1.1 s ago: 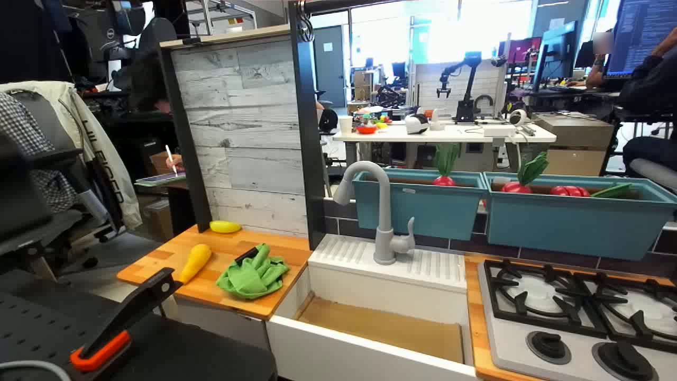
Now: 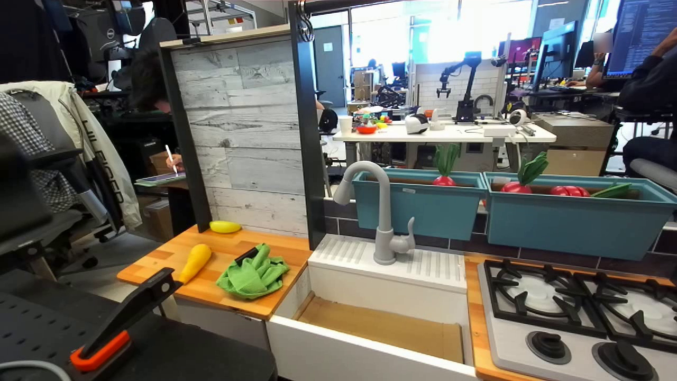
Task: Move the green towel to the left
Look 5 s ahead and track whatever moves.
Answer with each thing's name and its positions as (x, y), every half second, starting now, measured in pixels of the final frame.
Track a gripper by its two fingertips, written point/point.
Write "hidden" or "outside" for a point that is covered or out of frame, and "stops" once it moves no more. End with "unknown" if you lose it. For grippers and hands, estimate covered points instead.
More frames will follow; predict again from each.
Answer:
green towel: (253, 274) (253, 274) (253, 274) (253, 274) (253, 274) (253, 274) (253, 274) (253, 274) (255, 272) (257, 271) (256, 251)
gripper: (124, 33)/(68, 31) (124, 39)/(68, 37) (150, 96)/(99, 94) (207, 163)/(161, 158) (243, 224)/(201, 213) (260, 241)/(224, 229) (266, 252)/(234, 239) (265, 263)/(241, 252) (258, 267)/(251, 264) (259, 260)/(258, 259) (258, 218)/(256, 217)

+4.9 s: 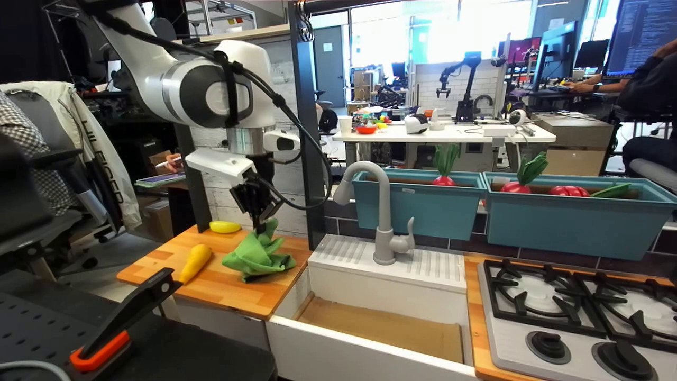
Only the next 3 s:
green towel: (258, 255) (249, 240) (244, 234) (241, 235) (239, 252) stops
gripper: (260, 232)/(259, 231) (242, 190)/(241, 190) (234, 187)/(233, 187) (229, 186)/(228, 186) (236, 193)/(220, 190) (267, 223)/(234, 215) (272, 225)/(239, 216)

